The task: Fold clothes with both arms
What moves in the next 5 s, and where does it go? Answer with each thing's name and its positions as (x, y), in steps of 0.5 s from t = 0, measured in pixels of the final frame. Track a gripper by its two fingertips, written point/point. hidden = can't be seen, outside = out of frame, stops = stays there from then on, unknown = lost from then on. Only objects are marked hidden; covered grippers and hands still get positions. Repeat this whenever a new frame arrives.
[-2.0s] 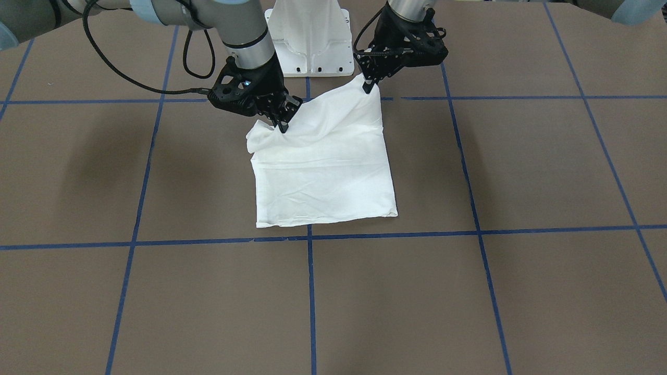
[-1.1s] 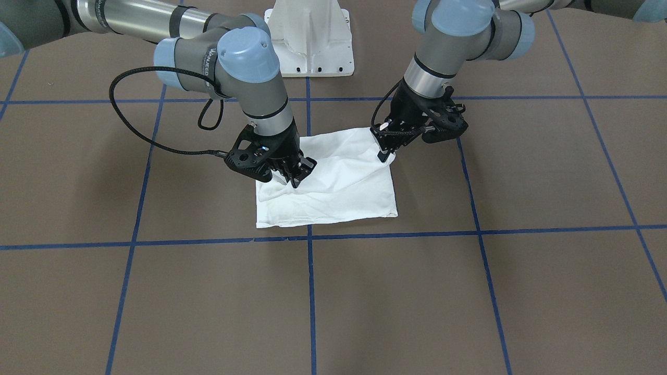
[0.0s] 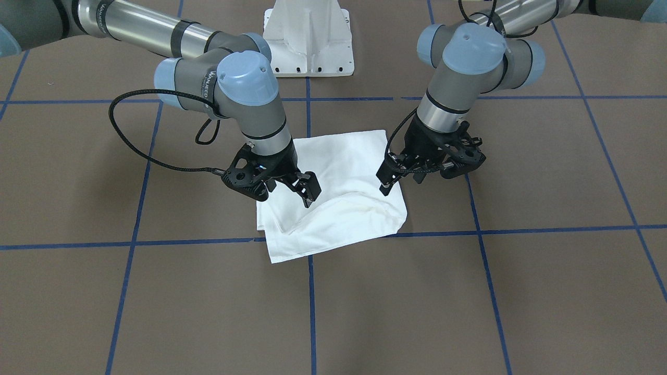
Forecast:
robot's left gripper: (414, 183)/(383, 193) (439, 191)/(405, 199) (461, 197)/(426, 205) (467, 199)/(432, 207) (487, 202)/(449, 207) (608, 212)/(562, 208) outside outside outside outside outside
robot's right gripper: (308, 204)/(274, 190) (318, 188)/(282, 182) (330, 194)/(294, 196) (343, 228)/(305, 231) (328, 258)/(286, 263) (172, 274)/(121, 287) (2, 236)/outside outside outside outside outside

